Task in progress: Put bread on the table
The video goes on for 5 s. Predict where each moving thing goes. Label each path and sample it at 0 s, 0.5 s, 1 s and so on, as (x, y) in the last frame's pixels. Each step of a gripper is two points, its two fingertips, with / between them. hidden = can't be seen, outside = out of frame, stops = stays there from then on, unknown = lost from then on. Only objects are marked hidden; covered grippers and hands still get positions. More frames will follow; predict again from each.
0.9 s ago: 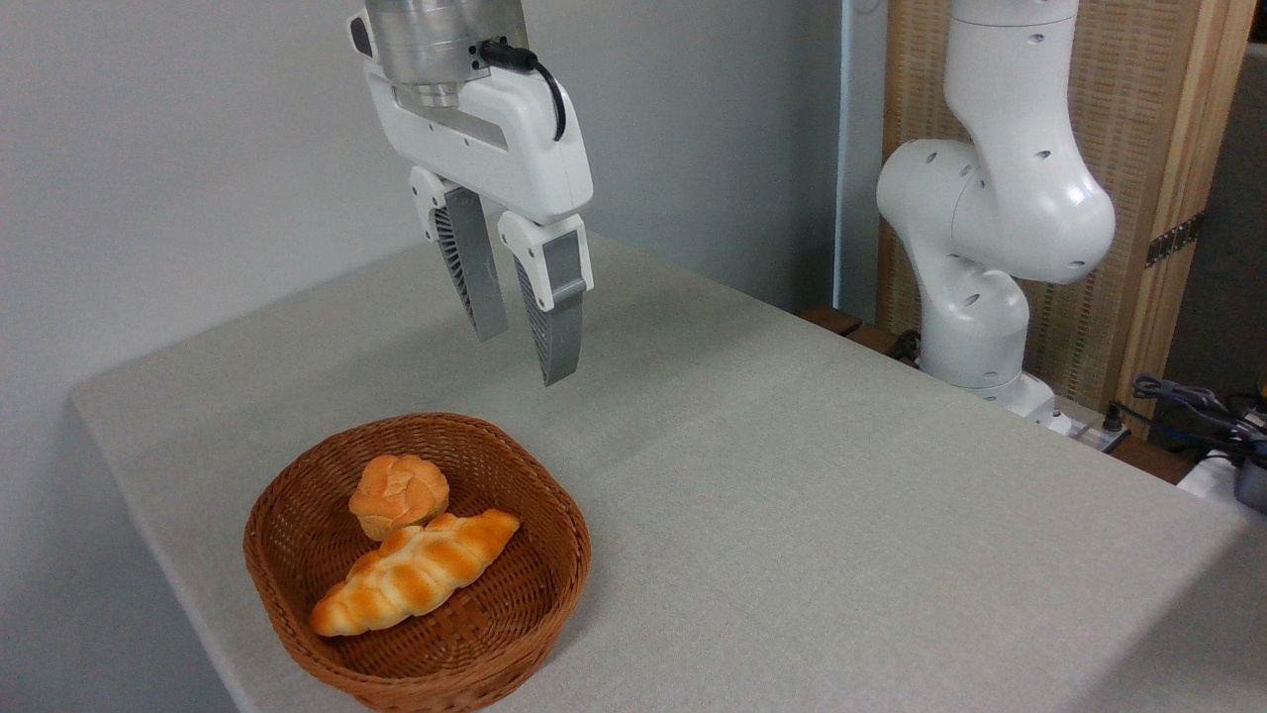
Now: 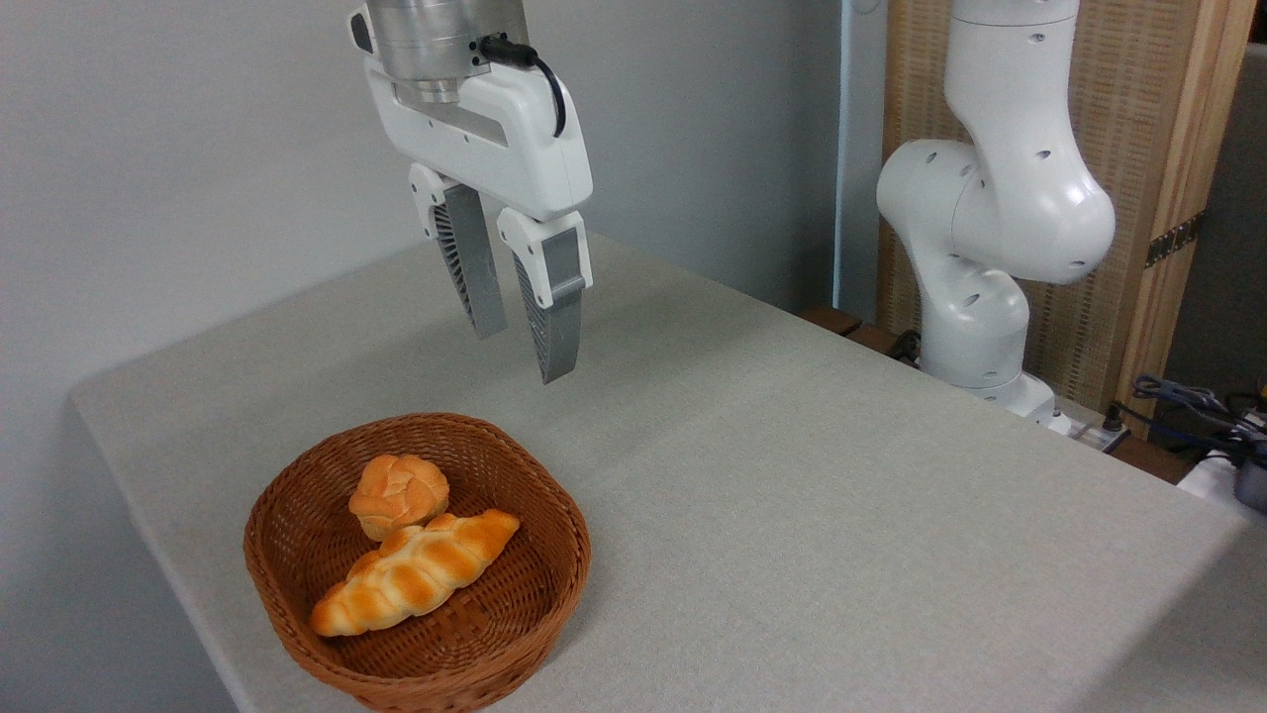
round bread roll: (400, 497) (400, 497) (400, 497) (400, 497) (399, 498) (399, 499) (398, 501) (398, 502) (394, 501) (406, 469) (493, 409)
robot gripper: (489, 335)/(558, 378) (427, 371)/(484, 424) (389, 406)/(436, 464) (388, 440)/(428, 495) (393, 456)/(428, 507) (392, 464)/(421, 509) (391, 472)/(414, 512) (392, 480)/(409, 509) (390, 480)/(403, 501) (402, 445)/(415, 465) (485, 386)/(500, 402)

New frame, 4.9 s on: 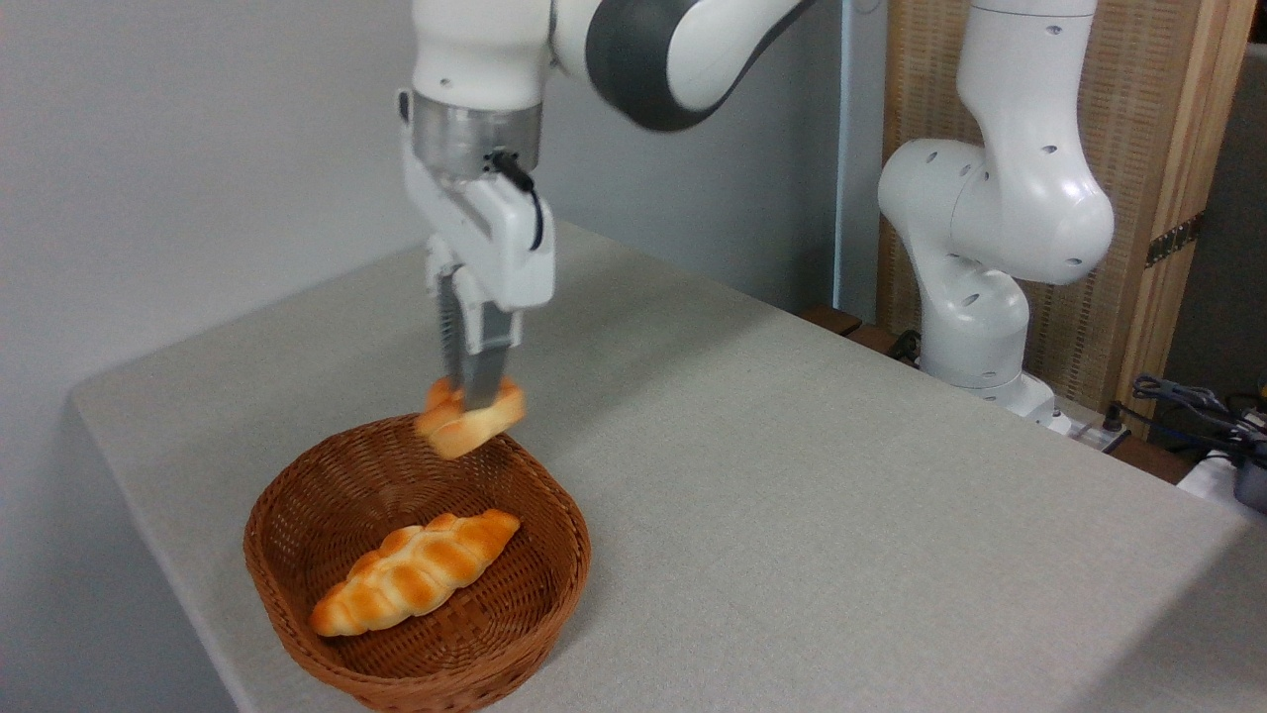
round bread roll: (469, 416) (586, 381) (607, 389) (617, 416) stops
robot gripper: (461, 392)/(477, 408) (578, 362)/(591, 378) (600, 372)/(611, 390) (594, 365)/(610, 404) (566, 321)/(592, 372) (513, 301)/(560, 349) (461, 299)/(519, 343) (468, 308)/(525, 350) (474, 317)/(531, 357) (464, 317)/(526, 357) (455, 314)/(519, 355)

